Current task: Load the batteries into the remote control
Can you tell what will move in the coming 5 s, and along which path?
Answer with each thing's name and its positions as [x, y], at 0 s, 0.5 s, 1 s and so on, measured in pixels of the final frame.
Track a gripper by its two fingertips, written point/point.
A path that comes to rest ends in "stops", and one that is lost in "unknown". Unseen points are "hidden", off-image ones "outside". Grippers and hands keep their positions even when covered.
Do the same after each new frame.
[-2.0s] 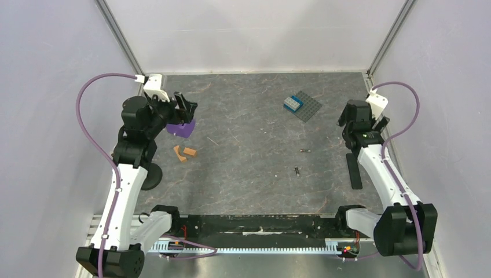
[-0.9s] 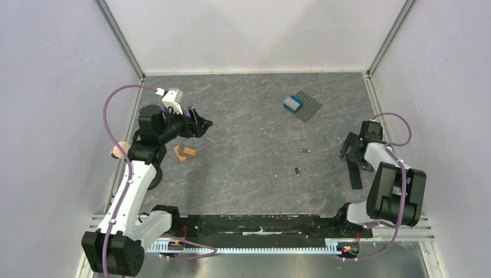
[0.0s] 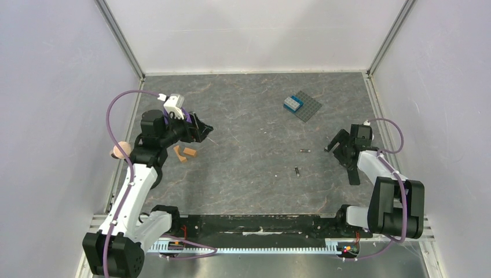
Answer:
black remote control: [352, 167] [352, 167] [352, 168] [350, 168] [344, 166] [324, 162] [292, 156] [257, 165] [251, 164] [248, 155] [245, 139]
black battery cover: [354, 178] [356, 178] [356, 178] [355, 178] [345, 176] [324, 174] [295, 167] [264, 176] [258, 175] [257, 165] [259, 148]
robot's left gripper: [198, 126]/[211, 127] [198, 126]/[212, 128] [198, 126]/[211, 127] [198, 126]/[211, 128] [197, 129]/[211, 130] [207, 132]/[218, 131] [231, 139]/[240, 137] [244, 149]/[252, 146] [249, 155]/[250, 154] [243, 141]/[244, 140] [238, 126]/[239, 126]
robot's right gripper: [326, 150]/[339, 162] [336, 147]/[354, 160] [341, 145]/[362, 153] [336, 157]/[356, 163] [341, 158]/[349, 162] [322, 154]/[329, 157] [287, 149]/[293, 148] [251, 160]/[257, 156] [244, 162]/[250, 157] [244, 155]/[259, 148] [247, 145]/[254, 146]

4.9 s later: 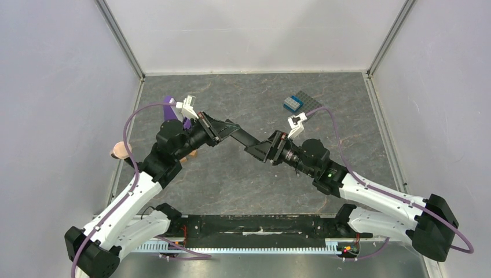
black remote control: [245, 138] [244, 140] [244, 144] [245, 147] [246, 155] [244, 152] [243, 150] [243, 151] [239, 150] [235, 154] [240, 161]
black battery cover: [259, 148] [259, 148] [259, 150] [259, 153] [260, 162] [258, 158] [257, 157] [257, 158] [253, 156] [264, 155] [276, 160]
robot's left gripper: [238, 126]/[239, 126] [236, 127]/[236, 126] [237, 132]/[237, 127] [241, 136]/[241, 135] [242, 144]/[242, 143] [241, 145]/[241, 144] [234, 140]/[235, 139] [235, 142]/[236, 141] [240, 140]/[241, 140] [236, 150]/[237, 150] [245, 152]/[246, 152]
robot's right gripper: [246, 147]/[255, 148] [250, 138]/[250, 139] [247, 143]/[247, 143] [245, 143]/[245, 144] [247, 154]/[247, 155] [249, 157]/[248, 158] [245, 153]/[246, 157] [248, 156]/[248, 158] [253, 155]/[254, 157] [259, 149]/[262, 154] [273, 149]/[282, 151]

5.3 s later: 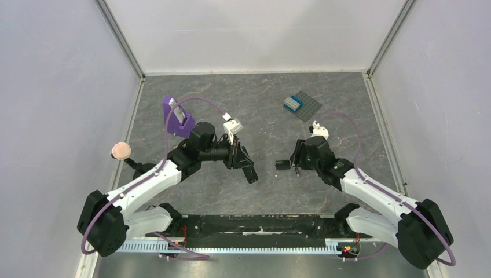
black remote control: [246, 165] [244, 164] [241, 162] [238, 161] [239, 162] [238, 162] [238, 162] [241, 165] [251, 165] [261, 161] [261, 156]
small black battery: hidden hidden hidden [305, 151] hidden [305, 151] hidden hidden hidden [273, 146] [265, 157]
robot's left gripper: [252, 162]/[253, 163] [252, 166]/[252, 167] [248, 157]/[248, 159] [245, 159]/[246, 160] [245, 159]/[246, 161] [245, 159]/[246, 161] [245, 159]/[245, 160] [245, 160]/[246, 161] [256, 162]/[257, 163] [266, 152]/[266, 152] [267, 149]/[268, 149]
robot's right gripper: [292, 158]/[303, 159] [296, 163]/[308, 164] [297, 144]/[308, 147] [300, 150]/[307, 155] [299, 149]/[304, 156] [305, 147]/[308, 156] [306, 149]/[308, 153] [309, 150]/[309, 150] [300, 132]/[300, 132] [272, 149]/[272, 149] [264, 159]/[264, 159]

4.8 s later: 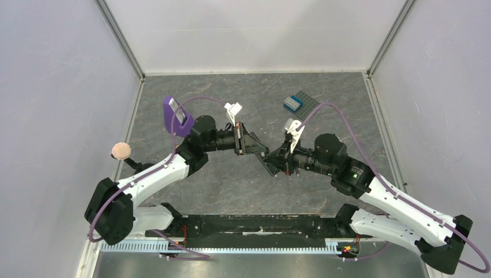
black remote control: [262, 157] [259, 152] [257, 151] [256, 151] [256, 151] [255, 151] [255, 151] [255, 151] [255, 151] [255, 148] [255, 143]
robot's left gripper: [268, 149]/[268, 149] [264, 145]/[264, 145] [262, 143]/[263, 142] [261, 143]/[261, 143] [261, 143]/[261, 143] [260, 144]/[260, 144] [259, 144]/[260, 144] [259, 143]/[260, 143] [259, 143]/[260, 143] [259, 142]/[260, 142] [257, 135]/[257, 135]
robot's right gripper: [264, 157]/[264, 157] [266, 157]/[266, 157] [264, 157]/[264, 157] [264, 159]/[264, 159] [264, 161]/[264, 160] [262, 161]/[262, 161] [262, 162]/[263, 161] [261, 163]/[264, 160] [261, 163]/[264, 159] [262, 164]/[269, 155] [264, 154]/[281, 145]

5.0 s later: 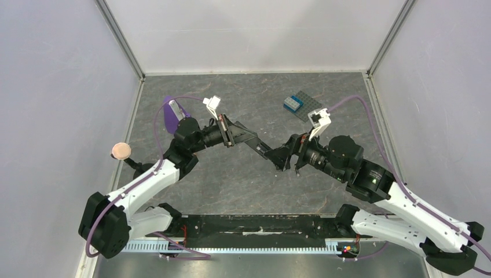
black remote control: [255, 142] [252, 138] [252, 138] [252, 139] [252, 140] [252, 141] [251, 141] [251, 144] [251, 145] [249, 152] [245, 164]
small black battery: [261, 149] [260, 144] hidden hidden hidden [260, 147] [259, 147] [260, 152] [259, 153] [257, 160] [251, 172]
robot's left gripper: [256, 134]/[257, 134] [254, 130]/[255, 130] [254, 130]/[254, 129] [254, 131]/[254, 131] [254, 132]/[254, 132] [254, 133]/[255, 132] [253, 132]/[253, 132] [253, 135]/[253, 135] [253, 137]/[253, 136] [250, 142]/[251, 142] [247, 158]/[248, 159]
robot's right gripper: [265, 152]/[282, 145] [261, 147]/[273, 153] [255, 141]/[263, 149] [256, 144]/[262, 151] [257, 146]/[261, 150] [258, 147]/[261, 151] [255, 147]/[262, 154] [258, 146]/[262, 150] [257, 149]/[258, 150] [268, 145]/[275, 150] [291, 157]/[307, 159]

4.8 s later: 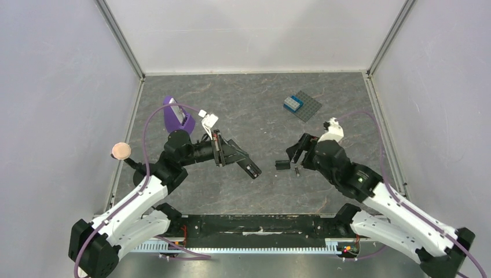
black remote control: [245, 162] [244, 167] [245, 169] [241, 171] [239, 168] [244, 167] [258, 169] [268, 170] [271, 169] [274, 168] [275, 167]
small black battery: [252, 170] [249, 176] [250, 177] [246, 179] [244, 177] [248, 175] [262, 178] [273, 180] [277, 179] [279, 179] [281, 178]
small black battery: [297, 171] [297, 171] hidden hidden [272, 159] [269, 152] [274, 168] [278, 179] [281, 178] stops
robot's left gripper: [248, 154]/[248, 155] [247, 160]/[248, 161] [248, 162]/[249, 163] [245, 164]/[245, 165] [243, 162]/[244, 162] [247, 159]/[248, 160] [262, 162]/[263, 162] [276, 163]/[276, 163] [279, 162]/[279, 162] stops
robot's right gripper: [288, 150]/[304, 154] [297, 172]/[306, 171] [296, 172]/[301, 172] [294, 173]/[294, 173] [274, 161]/[274, 161] [271, 153]/[271, 153] [277, 172]/[277, 172] [282, 181]/[282, 181] [285, 180]/[285, 180] [284, 180]/[287, 179] [281, 174]/[289, 172]

